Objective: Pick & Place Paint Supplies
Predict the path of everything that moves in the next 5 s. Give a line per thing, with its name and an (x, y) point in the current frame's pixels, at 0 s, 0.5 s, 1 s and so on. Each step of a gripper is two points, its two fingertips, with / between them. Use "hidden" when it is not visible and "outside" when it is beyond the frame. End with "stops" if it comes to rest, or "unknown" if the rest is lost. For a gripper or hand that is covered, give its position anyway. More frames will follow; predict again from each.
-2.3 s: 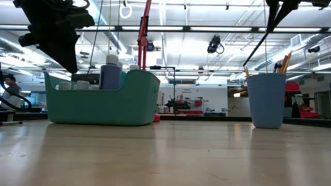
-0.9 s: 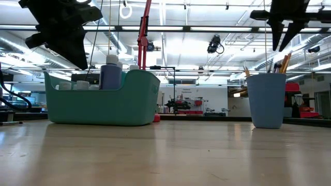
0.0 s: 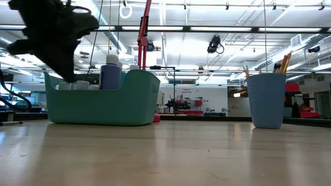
black paintbrush: (6, 123) (6, 123) (6, 123) (6, 123) (43, 111) (80, 100) (129, 57) (163, 12) (169, 2) (169, 3) (182, 27)
robot's left gripper: (74, 81)/(75, 81) (15, 80)/(20, 80) outside/(11, 102) outside/(6, 128) (19, 128)/(21, 128) (83, 116)/(85, 115) (147, 45)/(148, 43) outside outside outside (175, 2)/outside
robot's right gripper: outside (214, 2)/(211, 5) (206, 3)/(203, 7) (206, 4)/(203, 7) (206, 5)/(203, 9) (206, 5)/(203, 9) (204, 9)/(202, 14) outside/(174, 10) outside outside (180, 14)/(180, 15)

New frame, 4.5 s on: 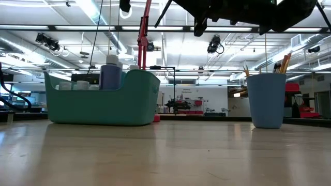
black paintbrush: (169, 3) (182, 27) (216, 28) (237, 55) (258, 81) (267, 95) stops
robot's left gripper: outside (175, 2)/outside (175, 4)/outside (174, 5)/outside (174, 8)/(181, 2) (174, 9)/(181, 2) outside outside outside outside outside
robot's right gripper: outside (180, 14)/(180, 15) (211, 18)/(210, 19) (244, 41)/(244, 42) (255, 56)/(255, 57) (255, 58)/(254, 60) (250, 45)/(248, 48) (252, 13)/(250, 16) (258, 5)/(256, 8) (267, 10)/(265, 14) (271, 9)/(268, 14)

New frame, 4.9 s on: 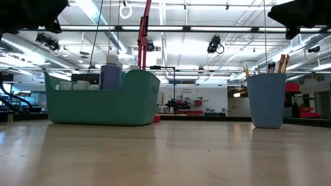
robot's right gripper: (271, 9)/(268, 14) (275, 15)/(270, 20) (276, 24)/(270, 28) (276, 24)/(270, 28) (272, 26)/(267, 30) (281, 21)/(274, 26) stops

